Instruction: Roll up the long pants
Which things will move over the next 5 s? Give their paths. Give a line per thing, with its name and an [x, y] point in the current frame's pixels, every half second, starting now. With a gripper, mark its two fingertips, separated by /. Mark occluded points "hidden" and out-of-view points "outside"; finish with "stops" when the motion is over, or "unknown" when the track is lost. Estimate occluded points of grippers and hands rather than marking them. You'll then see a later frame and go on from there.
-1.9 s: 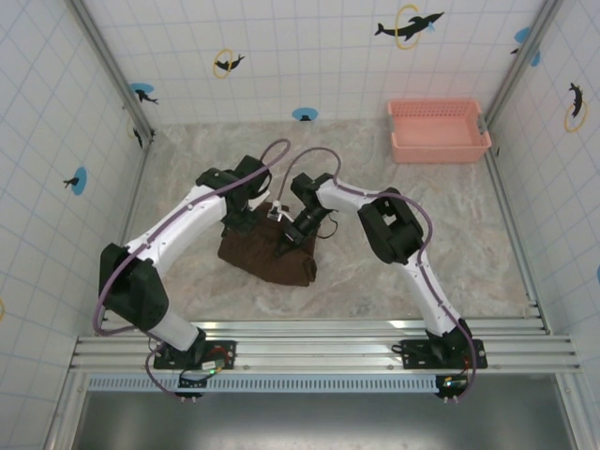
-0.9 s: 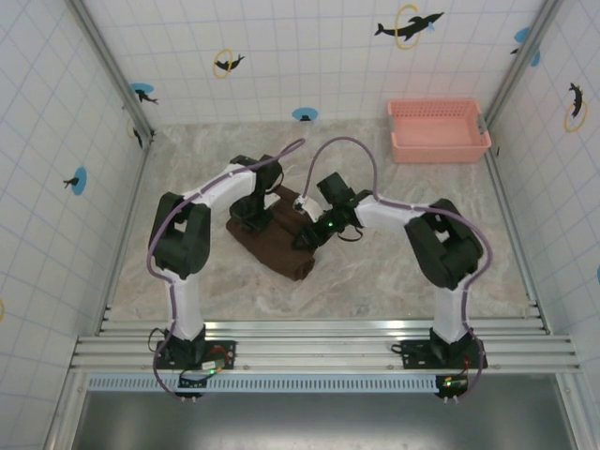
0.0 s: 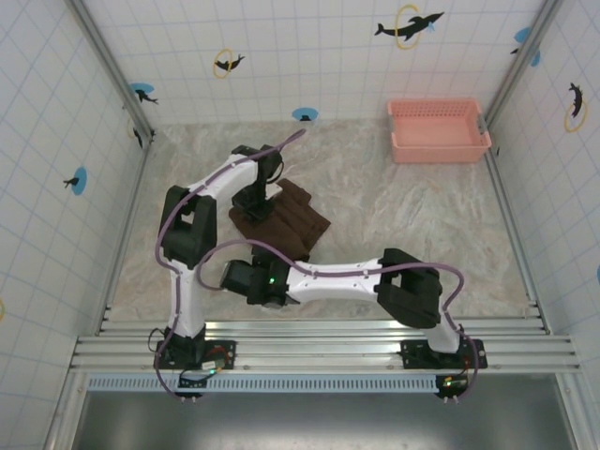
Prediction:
brown long pants: [279, 221] [279, 221] [277, 219] [271, 222] [260, 236] [280, 210] [289, 207] [297, 203] [298, 204] [298, 205] [286, 207]
robot's left gripper: [252, 221]/[252, 221] [252, 221]/[252, 221] [250, 219]/[250, 219] [233, 207]/[255, 221] [218, 184]/[242, 197] [221, 197]/[244, 208] [239, 183]/[263, 192] [264, 180]/[287, 188] [268, 180]/[298, 188] [282, 192]/[306, 200] [280, 195]/[287, 198]
robot's right gripper: [260, 283]/[264, 250] [277, 267]/[282, 239] [283, 253]/[285, 239] [274, 258]/[275, 249] [266, 256]/[270, 253] [277, 221]/[280, 223] [282, 221]/[284, 224] [287, 217]/[289, 220] [288, 217]/[290, 220] [288, 217]/[289, 220] [296, 218]/[306, 222]

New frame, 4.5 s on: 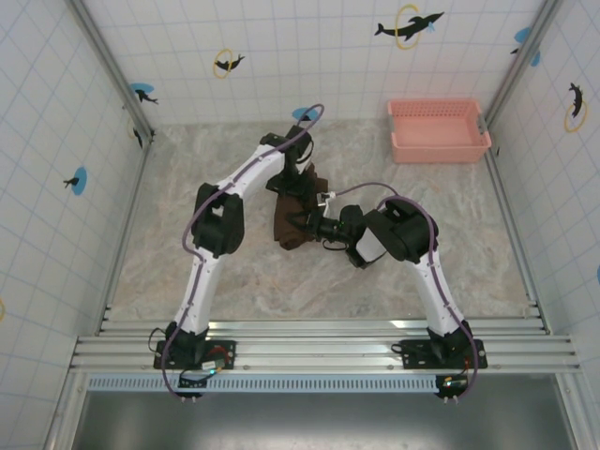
brown long pants: [298, 205] [286, 207] [275, 208] [265, 209] [264, 209] [263, 209] [264, 205] [280, 193] [272, 194] [270, 201] [343, 131]
robot's left gripper: [282, 192]/[307, 199] [280, 195]/[287, 198] [261, 197]/[268, 202] [256, 197]/[261, 203] [256, 198]/[262, 204] [256, 198]/[262, 204] [251, 194]/[266, 208] [251, 171]/[280, 176] [239, 160]/[270, 158] [239, 148]/[268, 142] [204, 159]/[236, 153]
robot's right gripper: [288, 217]/[289, 220] [296, 218]/[305, 222] [301, 233]/[329, 215] [297, 246]/[325, 241] [265, 233]/[285, 241] [246, 221]/[266, 232] [258, 222]/[264, 226] [278, 198]/[283, 200] [271, 192]/[275, 193] [272, 213]/[277, 214] [338, 144]/[343, 148]

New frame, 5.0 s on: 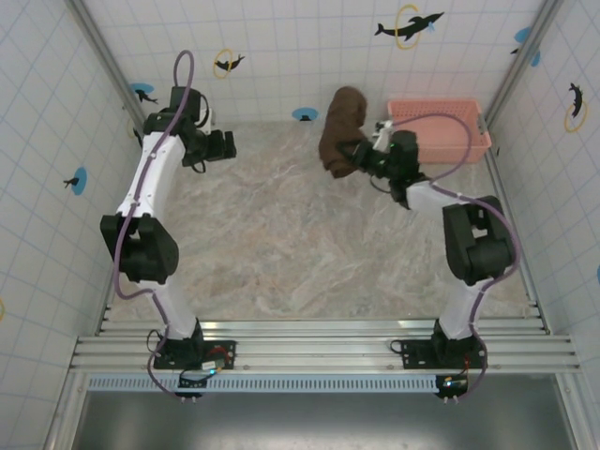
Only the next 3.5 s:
brown long pants: [343, 131] [442, 79] [442, 102] [451, 120] [447, 115] [434, 120] stops
robot's left gripper: [205, 158]/[236, 152] [213, 194]/[242, 189] [213, 201]/[242, 197] [214, 206]/[243, 203] [215, 211]/[244, 208] [215, 211]/[244, 209] [216, 212]/[244, 210] [205, 198]/[235, 202]
robot's right gripper: [336, 145]/[341, 149] [423, 90]/[426, 96] [419, 109]/[422, 117] [434, 110]/[434, 118] [432, 103]/[432, 116] [420, 96]/[422, 121] [438, 83]/[444, 113] [453, 153]/[484, 171]

